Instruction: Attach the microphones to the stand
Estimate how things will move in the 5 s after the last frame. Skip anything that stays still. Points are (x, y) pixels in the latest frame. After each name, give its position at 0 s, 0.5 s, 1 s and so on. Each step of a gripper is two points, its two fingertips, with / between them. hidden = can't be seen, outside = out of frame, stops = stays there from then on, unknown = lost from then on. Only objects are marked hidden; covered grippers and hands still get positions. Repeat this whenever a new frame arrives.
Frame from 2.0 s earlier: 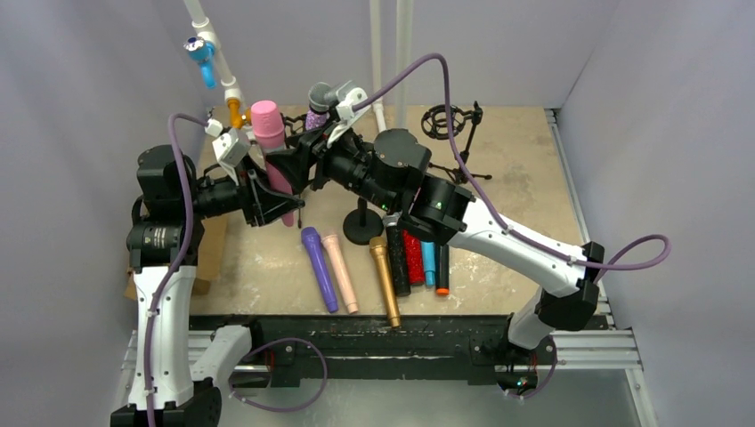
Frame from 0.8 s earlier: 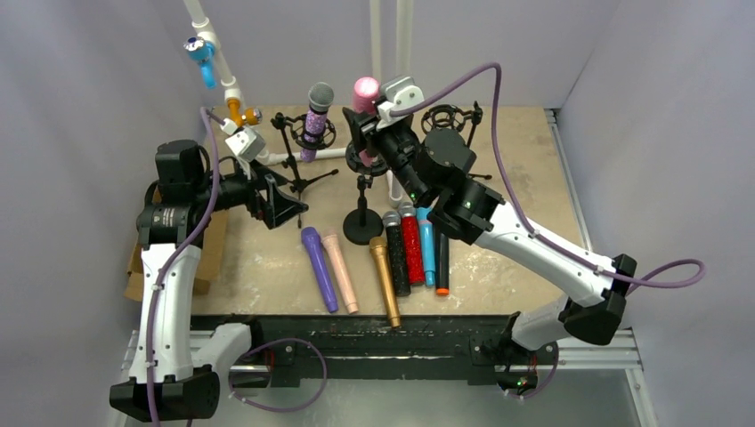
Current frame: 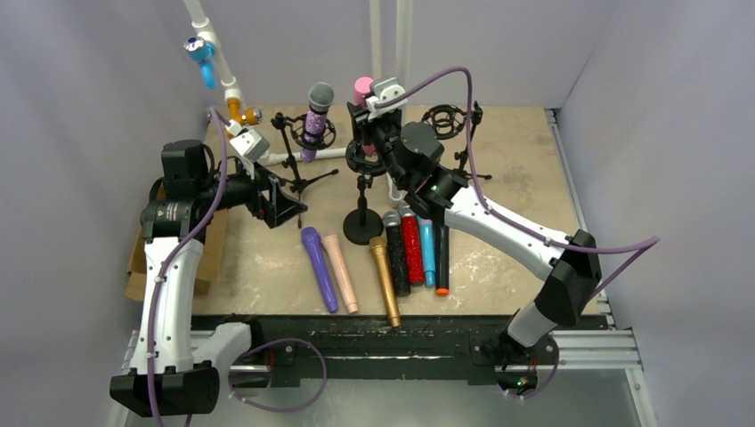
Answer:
pink microphone: (367, 120) (365, 129) (369, 132) (366, 139) (368, 146) (366, 152) (367, 152) (368, 152) (368, 152) (367, 149) (364, 140)
robot's right gripper: (349, 101)/(367, 93) (348, 112)/(365, 105) (352, 115)/(369, 107) (351, 122)/(367, 113) (351, 135)/(372, 123) (340, 152)/(376, 130) (348, 169)/(386, 143) (367, 217)/(391, 202) (356, 225)/(378, 212) (357, 212)/(368, 206) (352, 203)/(358, 199)

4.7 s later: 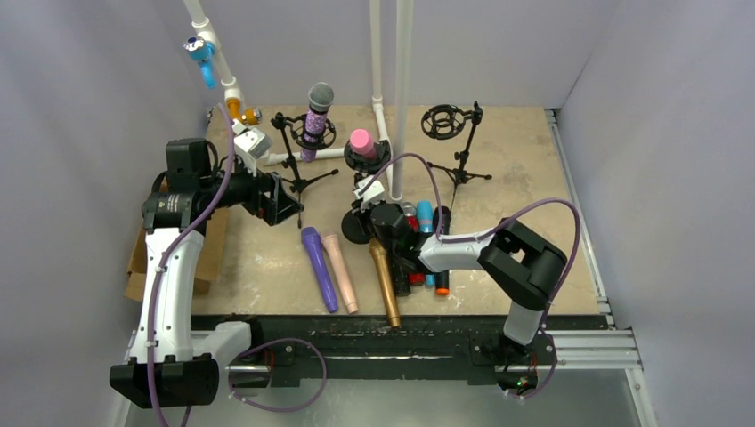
pink microphone: (366, 147) (363, 135) (361, 123) stops
gold microphone: (385, 280) (385, 280) (385, 280) (385, 280) (385, 280) (385, 280) (382, 280) (380, 277) (371, 246) (342, 209) (321, 192)
black round-base microphone stand: (362, 191) (361, 180) (359, 169) stops
robot's left gripper: (280, 187)/(303, 206) (281, 188)/(303, 207) (280, 188)/(303, 207) (280, 190)/(302, 208) (277, 206)/(297, 228) (292, 237)/(301, 266) (300, 243)/(305, 275) (306, 234)/(310, 267) (314, 212)/(321, 249) (327, 217)/(334, 252) (334, 229)/(336, 241)
robot's right gripper: (356, 207)/(362, 204) (350, 195)/(357, 192) (350, 176)/(357, 173) (346, 179)/(373, 168) (336, 207)/(364, 195) (369, 258)/(386, 251) (372, 273)/(388, 267) (369, 276)/(382, 271) (361, 242)/(372, 237) (319, 205)/(331, 198) (306, 192)/(319, 184)

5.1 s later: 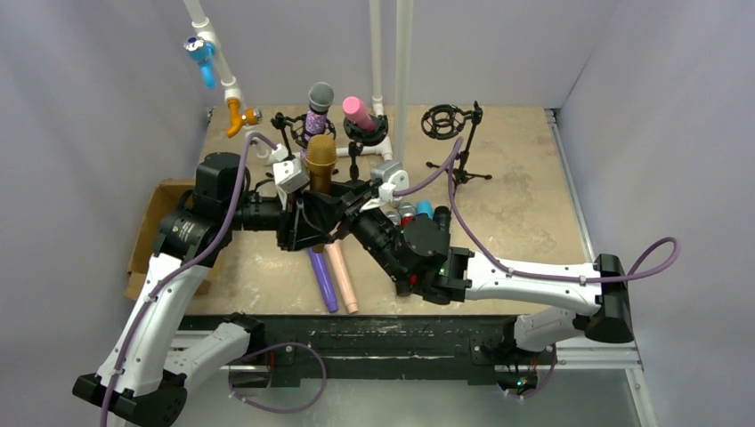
gold microphone: (320, 190) (316, 184) (377, 129) (438, 74) (452, 57) (442, 66) (444, 73) (445, 79) (440, 90) (440, 109) (442, 125)
robot's left gripper: (332, 229)/(335, 238) (324, 225)/(327, 235) (312, 207)/(327, 241) (300, 194)/(320, 222) (291, 195)/(314, 222) (289, 195)/(313, 221) (287, 196)/(311, 221) (287, 198)/(311, 222) (286, 197)/(310, 222) (283, 198)/(308, 222) (279, 197)/(305, 220)
robot's right gripper: (305, 191)/(318, 183) (288, 190)/(303, 178) (323, 156)/(336, 149) (445, 69)/(462, 68) (433, 48)/(449, 46) (432, 55)/(447, 52) (432, 56)/(447, 53) (435, 67)/(450, 64) (430, 79)/(444, 76) (425, 93)/(445, 89) (425, 102)/(458, 96)

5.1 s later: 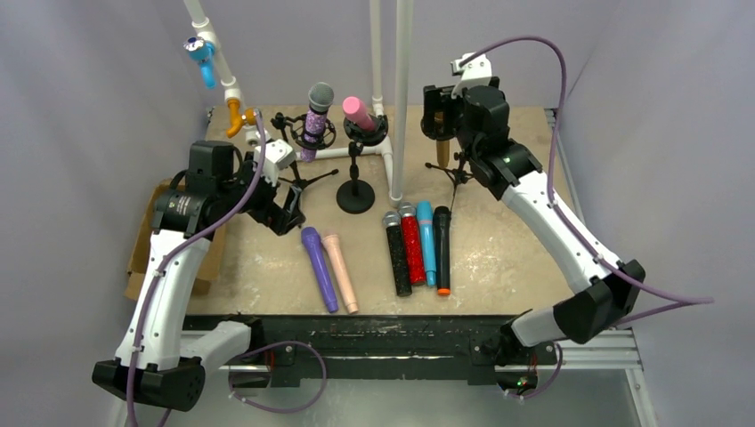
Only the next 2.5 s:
robot's left gripper: (278, 195)/(304, 218) (259, 202)/(288, 216) (257, 213)/(287, 219) (253, 194)/(284, 196) (257, 205)/(289, 208) (248, 199)/(281, 199)
robot's right gripper: (429, 104)/(468, 99) (465, 163)/(500, 171) (495, 195)/(528, 209) (496, 190)/(527, 204) (495, 185)/(527, 198) (495, 175)/(527, 186)

